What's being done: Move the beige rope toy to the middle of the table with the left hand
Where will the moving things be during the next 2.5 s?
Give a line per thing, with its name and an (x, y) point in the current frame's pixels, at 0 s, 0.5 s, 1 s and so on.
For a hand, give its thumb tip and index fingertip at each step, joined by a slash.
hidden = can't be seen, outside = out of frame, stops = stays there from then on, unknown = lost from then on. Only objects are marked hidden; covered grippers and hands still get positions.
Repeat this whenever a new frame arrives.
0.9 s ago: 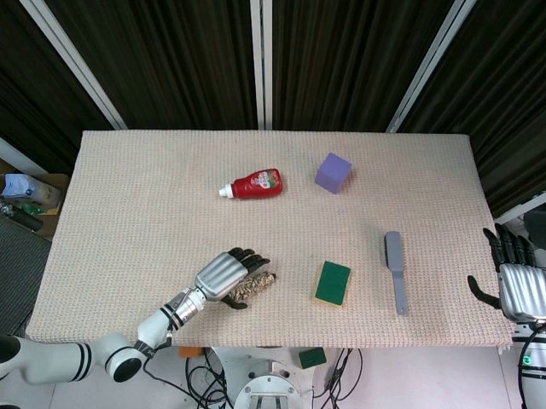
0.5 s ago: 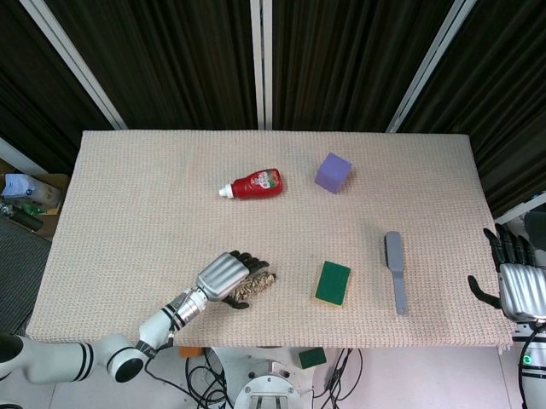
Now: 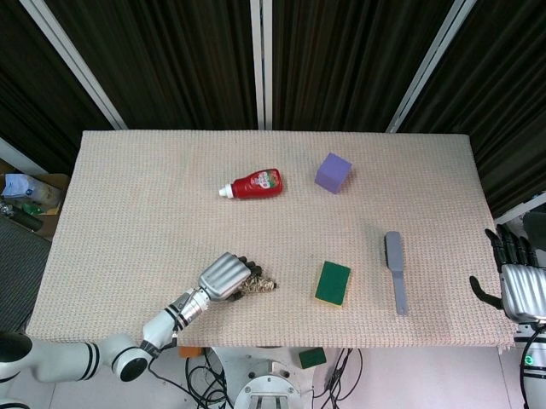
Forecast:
beige rope toy: (250, 285) (254, 276) (282, 221) (302, 219) (303, 225) (303, 225)
left robot hand: (242, 294)/(259, 273) (246, 288)/(262, 265) (277, 233)/(289, 210) (300, 231)/(312, 204) (290, 238)/(309, 191) (247, 228)/(264, 175)

